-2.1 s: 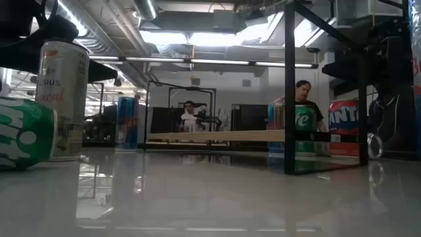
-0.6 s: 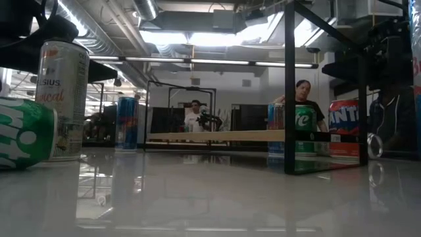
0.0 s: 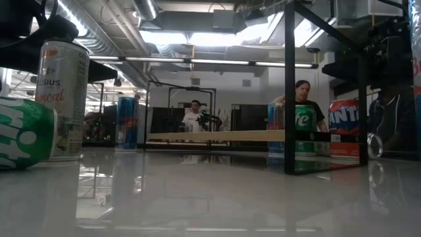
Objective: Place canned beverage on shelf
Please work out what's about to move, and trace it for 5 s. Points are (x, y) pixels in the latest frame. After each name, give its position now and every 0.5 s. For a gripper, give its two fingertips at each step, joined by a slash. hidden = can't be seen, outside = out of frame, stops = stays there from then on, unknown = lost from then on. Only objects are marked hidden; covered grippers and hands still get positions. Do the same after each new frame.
robot's left gripper: (118, 76)/(117, 74) (119, 56)/(119, 52) (119, 59)/(120, 47) (118, 58)/(120, 45) (118, 60)/(120, 42) (121, 35)/(117, 11) (135, 32)/(131, 4) (115, 33)/outside (90, 44)/(66, 12) (84, 60)/(57, 37) (82, 73)/(54, 57)

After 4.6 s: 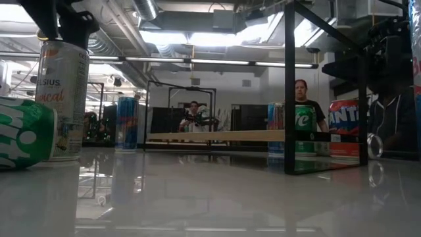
white Celsius can: (62, 101) (62, 101) (62, 101) (62, 101) (61, 100) (89, 94) (126, 86) (165, 78) (168, 99) stops
robot's left gripper: (83, 63)/(55, 41) (82, 74)/(53, 59) (84, 74)/(57, 59) (83, 74)/(57, 60) (78, 71)/(56, 61) (97, 70)/(85, 63) (152, 38)/(146, 31) (164, 60)/(162, 57) (168, 80)/(166, 78) stops

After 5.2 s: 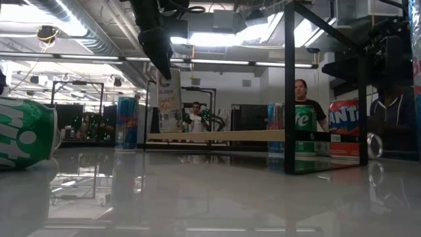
robot's left gripper: (171, 80)/(169, 79) (173, 80)/(171, 79) (174, 79)/(172, 79) (170, 78)/(170, 81) (170, 77)/(170, 79) (167, 59)/(168, 58) (155, 55)/(154, 51) (158, 51)/(159, 45) (164, 50)/(167, 43) stops
robot's right gripper: (324, 69)/(322, 71) (324, 69)/(322, 71) (324, 69)/(322, 71) (324, 69)/(322, 71) (324, 69)/(322, 71) (324, 69)/(322, 71) (325, 49)/(322, 57) (330, 26)/(328, 43) (328, 42)/(337, 53) (322, 60)/(335, 63) (320, 96)/(334, 102)

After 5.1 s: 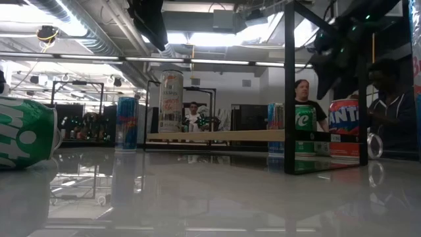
robot's right gripper: (319, 101)/(332, 108) (322, 120)/(335, 126) (321, 124)/(333, 130) (323, 131)/(335, 137) (320, 139)/(332, 145) stops

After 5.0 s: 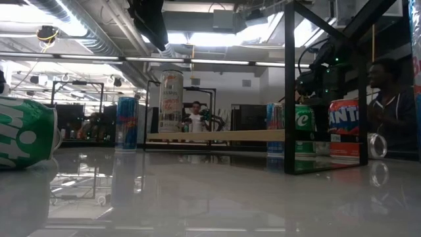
white Celsius can: (351, 145) (349, 145) (351, 145) (358, 145) (359, 145) (359, 145) (359, 145) (354, 145) (337, 135) (334, 124) (324, 99)
robot's left gripper: (164, 50)/(167, 44) (164, 50)/(167, 44) (164, 50)/(167, 44) (164, 50)/(167, 43) (165, 50)/(168, 43) (165, 50)/(168, 43) (165, 50)/(168, 43) (165, 50)/(168, 43) (167, 48)/(171, 41) (169, 48)/(173, 40) (171, 46)/(175, 39)
robot's right gripper: (322, 141)/(335, 145) (327, 141)/(343, 145) (329, 141)/(346, 144) (331, 140)/(348, 143) (334, 146)/(348, 146) (333, 147)/(348, 146) (335, 148)/(348, 146) (335, 147)/(345, 146) (320, 124)/(330, 124) (314, 108)/(324, 109) (310, 85)/(320, 88)

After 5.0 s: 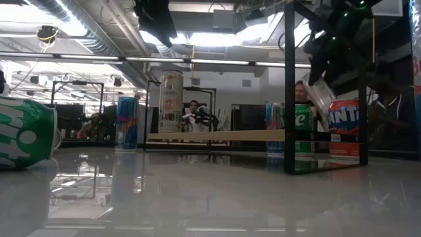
white Celsius can: (324, 99) (310, 64) (282, 60) (250, 62) (219, 65) (206, 86) (201, 98) stops
robot's left gripper: (171, 46)/(175, 39) (171, 46)/(175, 39) (175, 44)/(180, 36) (175, 44)/(179, 37) (171, 46)/(173, 41) (171, 46)/(173, 41) (172, 46)/(174, 40) (177, 43)/(179, 37) (179, 42)/(182, 35) (185, 38)/(189, 31) (196, 51)/(202, 46)
robot's right gripper: (310, 85)/(320, 88) (303, 50)/(310, 58) (284, 10)/(285, 23) (246, 5)/(245, 18) (214, 40)/(215, 49) (203, 71)/(205, 75) (198, 82)/(200, 86) (198, 83)/(201, 87) (199, 85)/(203, 89) (205, 76)/(208, 82) (224, 65)/(224, 72)

